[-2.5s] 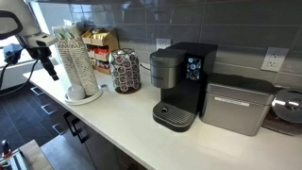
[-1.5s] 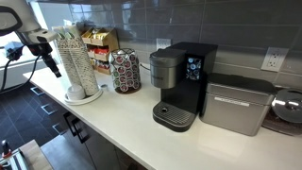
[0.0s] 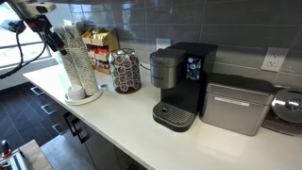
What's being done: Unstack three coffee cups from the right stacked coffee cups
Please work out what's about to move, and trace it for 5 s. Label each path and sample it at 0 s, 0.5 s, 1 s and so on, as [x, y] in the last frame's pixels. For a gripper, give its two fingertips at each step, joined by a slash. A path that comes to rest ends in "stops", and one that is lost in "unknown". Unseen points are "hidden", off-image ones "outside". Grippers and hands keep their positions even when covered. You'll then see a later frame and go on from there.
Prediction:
gripper: [66, 55]/[57, 52] [60, 38]/[50, 38] [54, 25]/[42, 26] [52, 20]/[40, 22] [57, 18]/[46, 21] [59, 15]/[47, 17] [67, 15]/[56, 18] [75, 19]/[64, 21] [78, 22]/[67, 24] stops

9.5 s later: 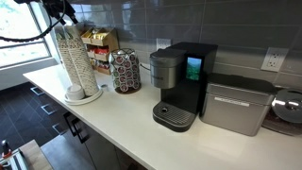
small stack of patterned paper cups: [73, 37] [73, 37] [74, 37] [74, 36] [73, 35] [72, 33] [69, 27] [64, 15] [68, 8] [82, 18] [91, 41]
gripper: [77, 23]/[66, 24] [78, 27]/[67, 28] [78, 29]/[69, 30] [76, 28]/[68, 29] [76, 25]/[68, 26] [74, 23]/[66, 24] [70, 16]/[62, 17] [64, 2]/[55, 4] outside [82, 3]/[75, 6] [93, 30]/[86, 31]

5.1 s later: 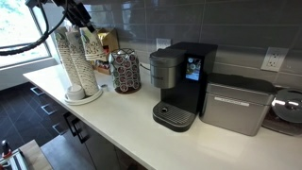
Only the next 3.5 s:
small stack of patterned paper cups: [93, 44] [94, 47] [110, 72] [110, 89] [108, 93] [110, 99] [111, 104] [113, 105]
gripper: [93, 32]/[87, 33] [95, 35]/[88, 36] [113, 61]/[106, 61] [116, 78]/[105, 77] [114, 82]/[104, 80] [116, 88]/[106, 87] [116, 93]/[105, 92] [117, 80]/[102, 79]

